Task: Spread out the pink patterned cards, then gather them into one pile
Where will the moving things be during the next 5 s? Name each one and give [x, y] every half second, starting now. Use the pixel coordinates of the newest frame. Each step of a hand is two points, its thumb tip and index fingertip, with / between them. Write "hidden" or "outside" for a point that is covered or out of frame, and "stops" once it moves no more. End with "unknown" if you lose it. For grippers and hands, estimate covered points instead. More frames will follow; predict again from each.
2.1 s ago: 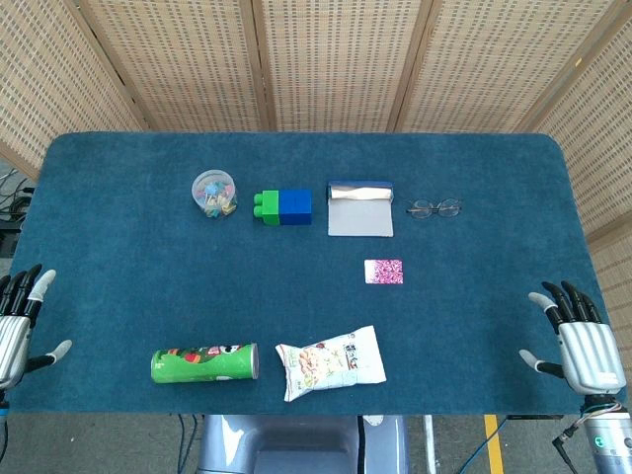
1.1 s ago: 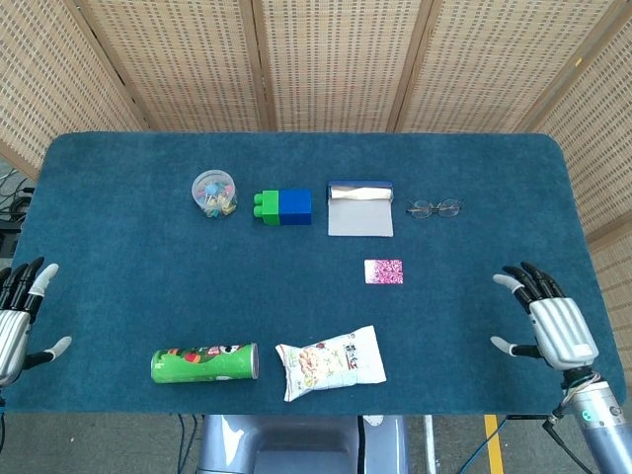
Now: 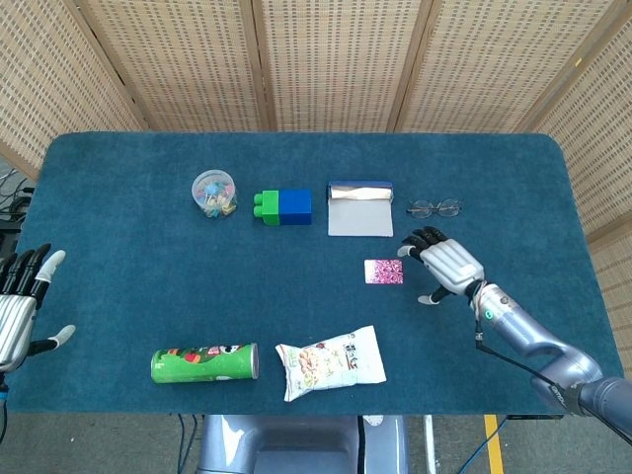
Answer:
pink patterned card: [384, 272] [384, 272] [384, 272] [384, 272] [389, 272] [402, 273] [409, 274] [409, 274] [414, 274] [424, 273] [430, 273]
right robot hand: [419, 299]/[399, 253] [412, 305]/[389, 265] [406, 313]/[382, 273] [406, 310]/[382, 272] [415, 309]/[391, 274] [433, 309]/[411, 275] [438, 307]/[417, 273] [432, 308]/[410, 274] [432, 310]/[410, 277] [445, 307]/[425, 274] [456, 302]/[438, 269]

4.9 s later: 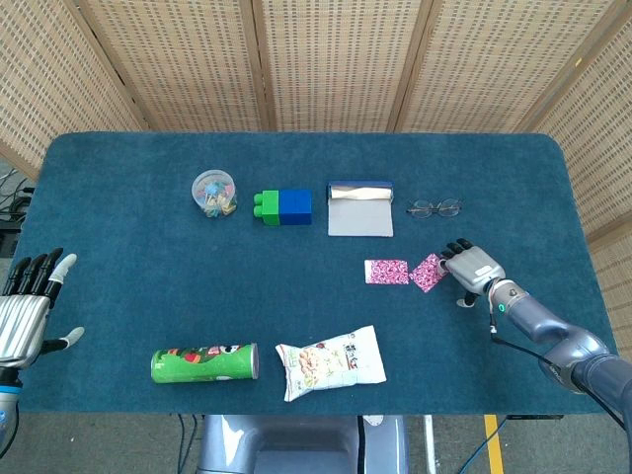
pink patterned card: [430, 273] [430, 273] [430, 273] [440, 274] stops
pink patterned card: [390, 272] [390, 272] [390, 272] [390, 272] [390, 272] [390, 272] [390, 272] [390, 272] [394, 285] [394, 303] [394, 306]
right robot hand: [458, 303]/[439, 271] [449, 295]/[431, 262] [451, 297]/[432, 266] [468, 301]/[450, 269] [459, 305]/[441, 273] [426, 313]/[404, 281] [419, 305]/[399, 274] [420, 305]/[400, 275] [425, 319]/[404, 288] [428, 335]/[405, 304] [419, 320]/[400, 290]

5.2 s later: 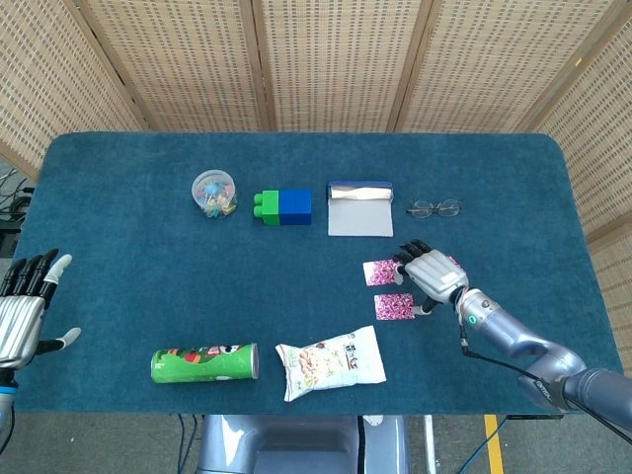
left robot hand: [79, 330]/[70, 256] [72, 330]/[61, 257] [67, 331]/[55, 258] [65, 331]/[51, 258] stops
right robot hand: [414, 310]/[398, 281] [399, 295]/[388, 268] [393, 286]/[384, 260] [392, 282]/[384, 257] [393, 284]/[385, 257] stops

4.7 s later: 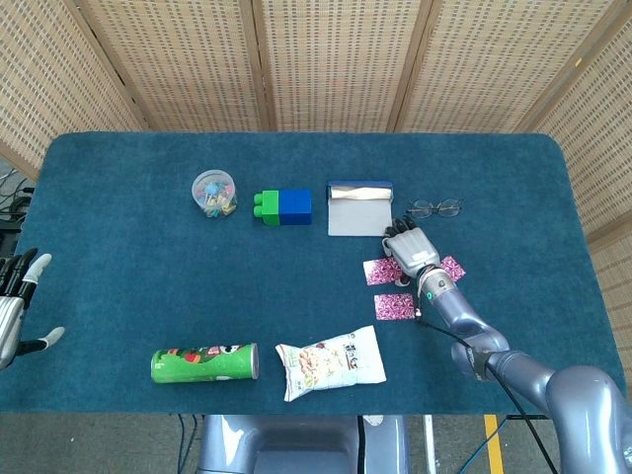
pink patterned card: [383, 271] [383, 271] [383, 271] [384, 273] [387, 267] [401, 263] [432, 266] [445, 269] stops
right robot hand: [397, 281]/[388, 255] [397, 281]/[388, 255] [397, 282]/[388, 256] [396, 282]/[389, 258] [400, 276]/[393, 252] [415, 272]/[408, 248] [446, 276]/[440, 250] [459, 281]/[453, 256] [459, 281]/[451, 254] [458, 282]/[449, 253] [449, 290]/[439, 260]

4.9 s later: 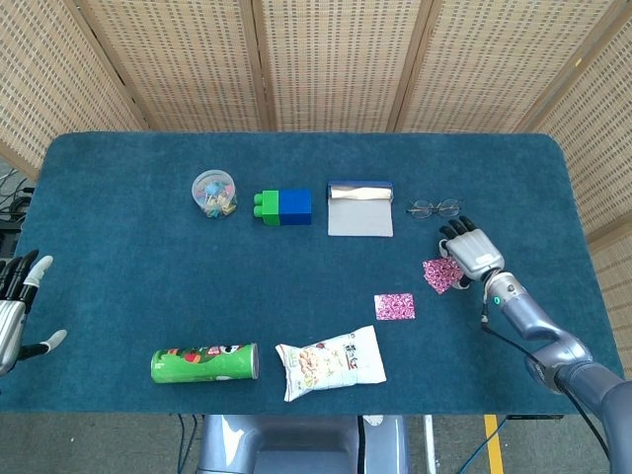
left robot hand: [65, 332]/[51, 258] [61, 326]/[46, 252] [57, 324]/[42, 249] [57, 325]/[41, 250] [54, 325]/[38, 251] stops
right robot hand: [453, 285]/[444, 256] [430, 308]/[418, 276] [416, 321]/[402, 288] [411, 323]/[397, 291] [409, 320]/[396, 286] [407, 314]/[394, 281] stops

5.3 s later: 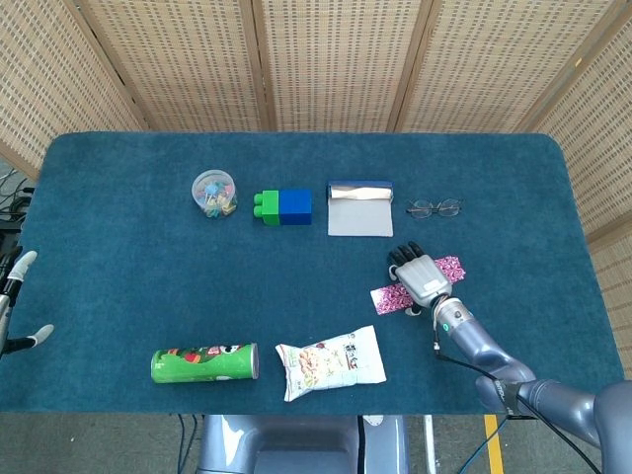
pink patterned card: [393, 298] [393, 298] [393, 298] [393, 298] [393, 298] [393, 298] [393, 298] [394, 293] [402, 281] [419, 270] [434, 269]
right robot hand: [406, 311]/[394, 278] [407, 311]/[395, 279] [406, 309]/[395, 278] [406, 310]/[395, 281] [406, 311]/[396, 282] [406, 310]/[397, 283] [407, 310]/[397, 283] [409, 303]/[399, 278] [416, 290]/[408, 266] [433, 279]/[426, 255] [448, 278]/[441, 254]

